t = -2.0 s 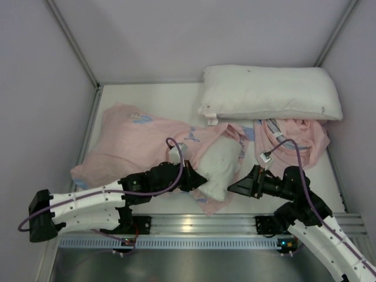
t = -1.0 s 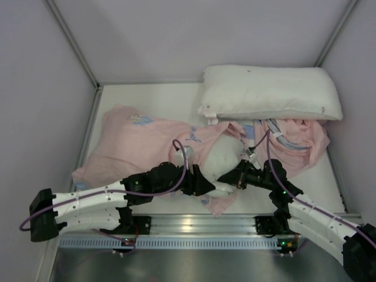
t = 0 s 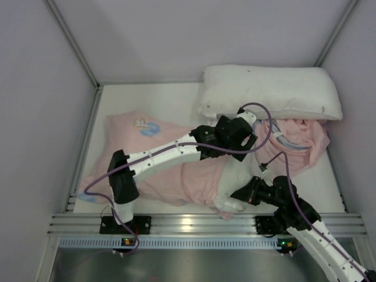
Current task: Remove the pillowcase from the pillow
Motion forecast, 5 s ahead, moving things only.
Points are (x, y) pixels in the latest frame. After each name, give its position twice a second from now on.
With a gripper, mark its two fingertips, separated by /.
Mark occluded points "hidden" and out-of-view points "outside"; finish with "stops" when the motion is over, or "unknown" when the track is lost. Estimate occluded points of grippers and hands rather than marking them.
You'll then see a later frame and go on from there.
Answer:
pink printed pillowcase: (156, 162) (160, 163) (169, 171) (177, 180) (175, 182) (173, 181) (173, 181) (173, 182) (175, 183) (190, 184) (209, 178)
white pillow: (179, 163) (184, 166) (199, 172) (211, 176) (210, 175) (207, 173) (207, 173) (205, 172) (208, 167) (242, 161) (268, 163)
robot's left gripper: (222, 138)/(241, 150) (218, 135)/(220, 136) (202, 144)/(202, 144) (186, 140)/(186, 140) (165, 135)/(182, 135) (192, 175)/(208, 179) (199, 169)/(217, 171) (210, 172)/(216, 173) (200, 183)/(200, 183) (194, 187)/(194, 187) (184, 189)/(192, 190)
robot's right gripper: (231, 195)/(231, 195) (237, 194)/(237, 194) (251, 188)/(251, 188) (289, 185)/(290, 185) (267, 180)/(268, 180) (262, 173)/(262, 173) (263, 175)/(263, 175) (262, 175)/(262, 175) (257, 163)/(257, 163) (302, 150)/(302, 150) (327, 162)/(328, 162)

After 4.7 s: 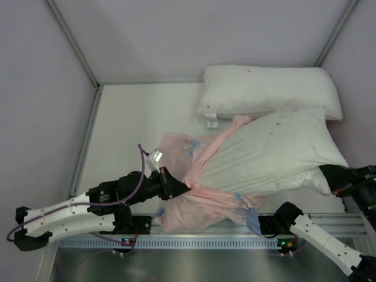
pink printed pillowcase: (199, 182) (218, 175) (243, 158) (246, 157) (247, 157) (247, 157) (244, 160) (217, 170) (194, 168) (175, 169) (173, 169)
white pillow: (261, 160) (275, 165) (298, 153) (300, 153) (300, 154) (300, 154) (297, 157) (287, 165) (279, 164) (270, 164) (271, 163)
robot's left gripper: (189, 188)/(189, 188) (179, 192)/(195, 194) (171, 201)/(187, 204) (174, 187)/(194, 189) (183, 175)/(202, 181) (193, 181)/(209, 190) (192, 180)/(192, 180) (142, 157)/(142, 157) (89, 161)/(89, 161) (46, 165)/(46, 165) (41, 167)/(41, 167)
robot's right gripper: (323, 160)/(324, 160) (329, 161)/(330, 161) (354, 152)/(355, 152) (356, 154)/(356, 154) (355, 157)/(355, 157) (356, 159)/(356, 159) (356, 159)/(356, 159) (353, 159)/(353, 159) (351, 159)/(351, 160) (342, 158)/(342, 159) (346, 159)/(346, 159)

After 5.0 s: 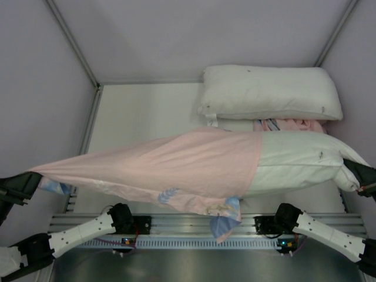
pink printed pillowcase: (173, 169) (171, 174) (165, 178) (151, 187) (160, 186) (171, 186) (175, 186) (183, 185) (188, 184) (189, 181) (184, 183)
white pillow: (271, 163) (279, 167) (284, 173) (283, 183) (271, 178) (263, 175) (260, 174) (265, 172) (268, 170) stops
robot's left gripper: (40, 167)/(40, 167) (38, 169)/(38, 169) (30, 171)/(30, 171) (16, 172)/(16, 172) (71, 163)/(71, 163) (155, 171)/(155, 171) (161, 176)/(176, 187) (170, 186)/(182, 198) (174, 193)/(187, 199) (185, 197)/(187, 198) (181, 194)/(181, 194)
robot's right gripper: (346, 159)/(347, 159) (364, 164)/(364, 164) (374, 168)/(374, 168) outside (365, 165)/(365, 165) (351, 163)/(351, 163) (343, 162)/(343, 162) (354, 161)/(355, 162) (356, 161)/(356, 162) stops

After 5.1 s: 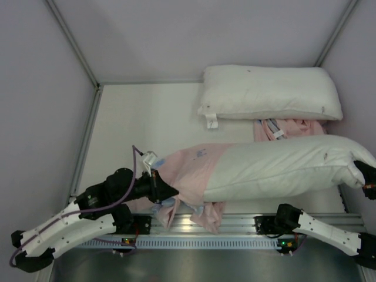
pink printed pillowcase: (183, 183) (164, 196) (158, 193) (177, 190) (184, 187) (184, 186) (183, 185) (173, 184) (146, 186) (113, 187) (88, 186)
white pillow: (267, 169) (260, 177) (254, 176) (269, 177) (270, 174) (269, 173) (268, 171) (267, 170) (264, 170) (267, 174) (271, 175)
robot's left gripper: (178, 192)/(178, 192) (139, 183)/(139, 183) (125, 185)/(125, 185) (155, 182)/(158, 183) (167, 197)/(175, 207) (167, 192)/(180, 195) (169, 193)/(181, 195) (173, 189)/(173, 189) (106, 163)/(106, 163) (66, 168)/(66, 168) (36, 167)/(36, 167)
robot's right gripper: (359, 161)/(359, 161) (347, 163)/(347, 163) (339, 163)/(339, 163) (359, 159)/(359, 159) (364, 159)/(364, 159) (362, 159)/(362, 159) (359, 158)/(359, 159) (359, 158)/(359, 159) (356, 159)/(356, 159) (356, 159)/(356, 159) (360, 158)/(360, 158)

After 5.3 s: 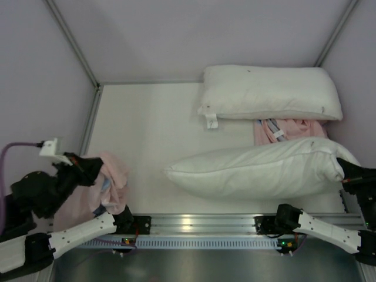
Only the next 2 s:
pink printed pillowcase: (93, 191) (111, 189) (114, 191) stops
white pillow: (263, 170) (225, 159) (195, 152) (173, 143) (165, 137)
robot's left gripper: (103, 158)/(103, 158) (151, 169)/(151, 169) (140, 168)/(159, 166) (129, 161)/(149, 155) (151, 174)/(169, 171)
robot's right gripper: (339, 158)/(339, 158) (284, 160)/(284, 160) (232, 176)/(233, 176) (209, 188)/(210, 188) (201, 176)/(214, 174)

